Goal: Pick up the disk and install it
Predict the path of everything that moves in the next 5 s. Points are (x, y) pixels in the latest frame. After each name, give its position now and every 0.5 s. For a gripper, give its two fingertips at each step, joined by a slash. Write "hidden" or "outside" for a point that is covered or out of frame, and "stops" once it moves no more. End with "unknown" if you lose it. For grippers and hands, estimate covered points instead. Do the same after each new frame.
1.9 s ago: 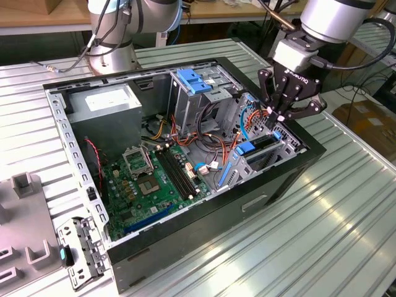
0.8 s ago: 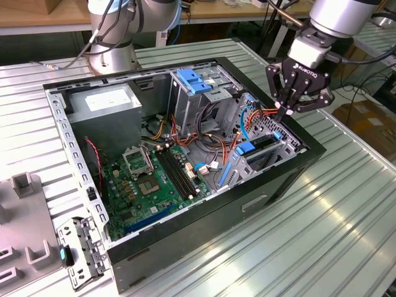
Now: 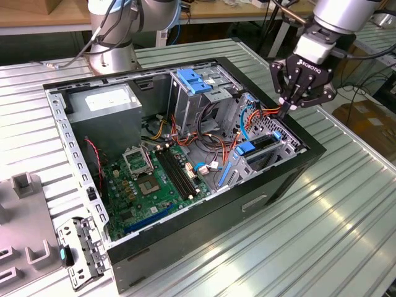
gripper: (283, 113)/(283, 114) (284, 112)/(285, 112) (286, 111)/(286, 112) (286, 108)/(286, 108) (285, 107)/(286, 107) (286, 107)/(286, 107) (286, 107)/(287, 107) (283, 106)/(290, 108) (281, 105)/(288, 107) (282, 106)/(286, 106) (281, 106)/(285, 106)

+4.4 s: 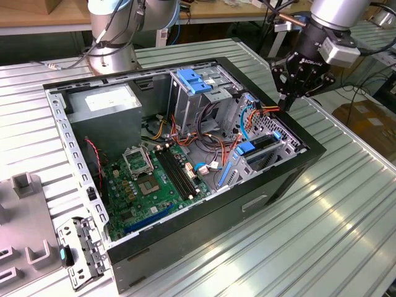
black SATA power cable connector: (283, 110) (282, 110) (282, 110) (281, 110) (280, 110) (279, 111) (278, 111) (277, 112) (277, 112) stops
gripper: (278, 106)/(288, 108) (282, 105)/(285, 106) (281, 106)/(284, 107) (281, 106)/(284, 107) (280, 106)/(283, 107) (279, 107)/(282, 108) (278, 107)/(281, 108) (278, 107)/(281, 108) (277, 107)/(280, 109) stops

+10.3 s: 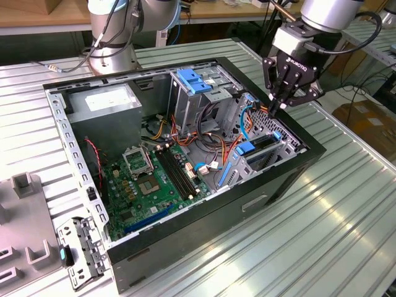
black SATA power cable connector: (270, 116) (271, 118) (271, 121) (272, 124) (272, 126) (271, 128) (269, 130) (268, 132) (267, 134) stops
gripper: (272, 110)/(275, 112) (274, 112)/(277, 114) (274, 114)/(277, 116) (272, 115)/(275, 117) (275, 119)/(278, 121) (275, 121)/(277, 123) (272, 124)/(275, 126) (271, 126)/(273, 128) (269, 128)/(271, 130) stops

